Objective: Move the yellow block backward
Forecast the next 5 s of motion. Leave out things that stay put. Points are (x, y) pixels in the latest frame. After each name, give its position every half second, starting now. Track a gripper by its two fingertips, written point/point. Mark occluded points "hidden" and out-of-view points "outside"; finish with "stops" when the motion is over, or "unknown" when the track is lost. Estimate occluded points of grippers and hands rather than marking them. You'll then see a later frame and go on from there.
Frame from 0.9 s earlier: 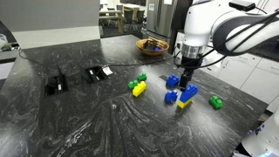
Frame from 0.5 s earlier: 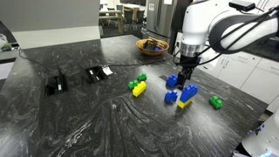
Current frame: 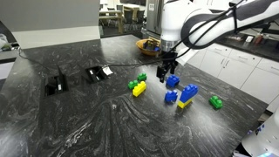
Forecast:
long yellow block: (139, 89) (139, 89) (139, 89) (139, 89) (139, 89) (139, 89) (139, 89) (139, 89) (139, 88) (140, 83) (142, 80)
gripper: (171, 74)/(162, 82) (167, 73)/(157, 80) (164, 74)/(153, 80) (155, 78)/(141, 81) (152, 79)/(138, 80) (147, 85)/(133, 84) (143, 86)/(130, 84) (144, 89)/(132, 87) (141, 90)/(136, 90) (140, 85)/(135, 85) (145, 78)/(140, 78)

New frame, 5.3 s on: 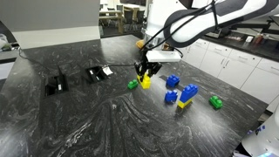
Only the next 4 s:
long yellow block: (144, 80) (154, 92) (171, 99) (188, 106) (193, 109) (197, 121) (194, 129) (190, 130) (190, 130)
gripper: (147, 80)/(142, 81) (157, 91)/(154, 93) (171, 98)/(170, 102) (188, 104)/(192, 108) (193, 105)/(197, 108) (196, 115)/(201, 119) (193, 123)/(197, 129) (191, 121)/(200, 131) (191, 119)/(204, 131)

